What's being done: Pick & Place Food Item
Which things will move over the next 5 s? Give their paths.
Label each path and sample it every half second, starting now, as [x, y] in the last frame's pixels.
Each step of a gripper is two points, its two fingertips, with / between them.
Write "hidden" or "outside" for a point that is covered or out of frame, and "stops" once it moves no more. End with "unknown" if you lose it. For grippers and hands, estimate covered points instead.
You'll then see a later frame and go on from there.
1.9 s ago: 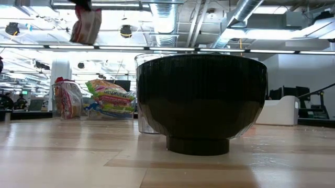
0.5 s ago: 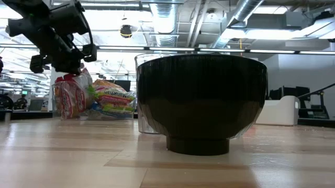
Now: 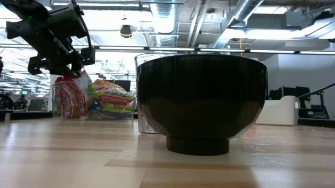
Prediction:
robot's left gripper: [76, 76]/[81, 75] [74, 67]/[85, 65] [119, 34]/[121, 30] outside outside stops
robot's right gripper: outside outside outside [246, 28]/[248, 29] [255, 62]/[259, 61] [264, 91]/[266, 86] [250, 95]/[251, 93] [245, 112]/[245, 108] [245, 121]/[244, 116] [246, 121]/[245, 117] [247, 120]/[247, 119]

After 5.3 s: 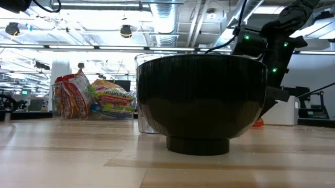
orange and white ramen packet: [244, 119] [250, 105] [253, 68] [248, 41] [232, 28] [215, 16] [200, 14] [194, 14] stops
robot's right gripper: [252, 121]/[252, 121] [254, 108]/[254, 108] [260, 64]/[260, 64] [258, 31]/[258, 31] [240, 3]/[240, 3] outside outside outside stops

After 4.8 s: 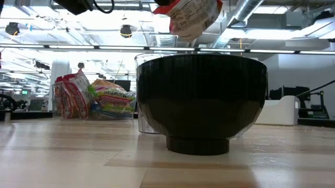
orange and white ramen packet: [193, 12] [194, 12] [197, 12] [189, 14] [158, 23] [124, 39] [107, 65] [97, 73] [91, 67] [88, 71] [88, 80]
robot's left gripper: outside outside outside outside outside [132, 16]/[132, 16] [112, 50]/[112, 50] [95, 57]/[95, 57] [93, 48]/[93, 48] [93, 48]/[93, 48] [93, 63]/[93, 63]

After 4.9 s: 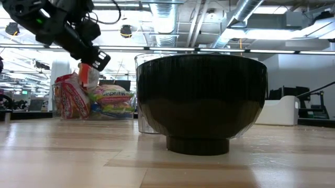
orange and white ramen packet: [88, 78] [86, 86] stops
robot's left gripper: [94, 59]/[94, 59] [87, 77]/[88, 77] [88, 79]/[89, 79] [83, 73]/[89, 76] [81, 59]/[92, 63] [121, 38]/[124, 37] outside outside outside outside outside
robot's right gripper: outside outside outside outside outside outside outside [225, 22]/[232, 28] [212, 52]/[221, 59] [200, 67]/[208, 74] [198, 86]/[205, 89]

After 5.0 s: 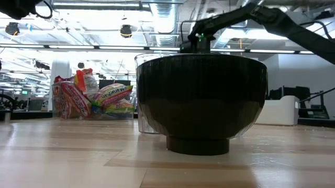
robot's right gripper: [198, 86]/[205, 89] [205, 96]/[212, 99] [202, 98]/[209, 103] [204, 106]/[210, 111] [205, 104]/[212, 111] [203, 103]/[210, 110] [208, 108]/[214, 115] [203, 109]/[209, 118] [205, 110]/[209, 116] [209, 115]/[209, 115] [207, 109]/[207, 109]

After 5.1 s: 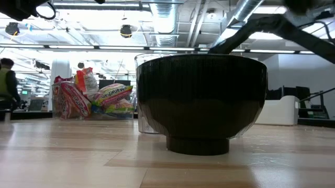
red foil rose with green stem: hidden hidden hidden [214, 57] [216, 44] [212, 36] [222, 50] [241, 62] [258, 70] [268, 80] [263, 81]
robot's right gripper: [206, 103]/[206, 103] [207, 72]/[207, 72] [223, 58]/[223, 58] [230, 46]/[230, 46] [235, 31]/[235, 31] [230, 22]/[230, 22] [240, 42]/[240, 42] [258, 38]/[258, 38] [278, 51]/[278, 51] [284, 66]/[284, 66] [282, 66]/[282, 66]

